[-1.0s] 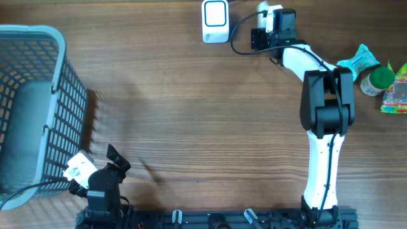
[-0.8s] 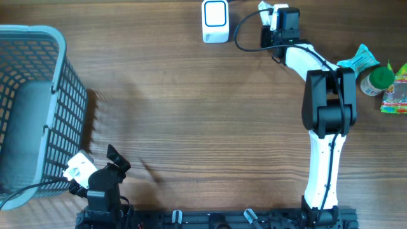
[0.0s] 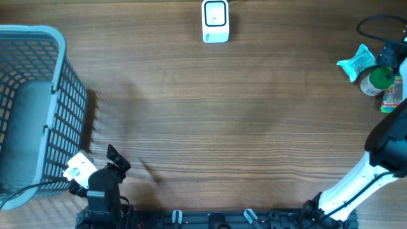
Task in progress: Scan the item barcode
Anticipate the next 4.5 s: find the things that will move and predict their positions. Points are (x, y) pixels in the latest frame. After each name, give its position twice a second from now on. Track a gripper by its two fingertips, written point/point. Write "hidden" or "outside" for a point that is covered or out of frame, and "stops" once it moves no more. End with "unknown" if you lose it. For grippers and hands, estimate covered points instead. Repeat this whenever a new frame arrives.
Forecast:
robot's left gripper: (83, 169)/(110, 148) (83, 169)/(110, 148) (83, 169)/(110, 148) (83, 169)/(110, 148) (83, 169)/(110, 148) (83, 169)/(110, 148) (85, 163)/(112, 142) (89, 130)/(115, 116) (90, 129)/(117, 116) unknown
robot's right gripper: (388, 55)/outside outside (345, 98)/(389, 92) (347, 106)/(396, 99) (304, 113)/(339, 106) (293, 116)/(323, 117) stops

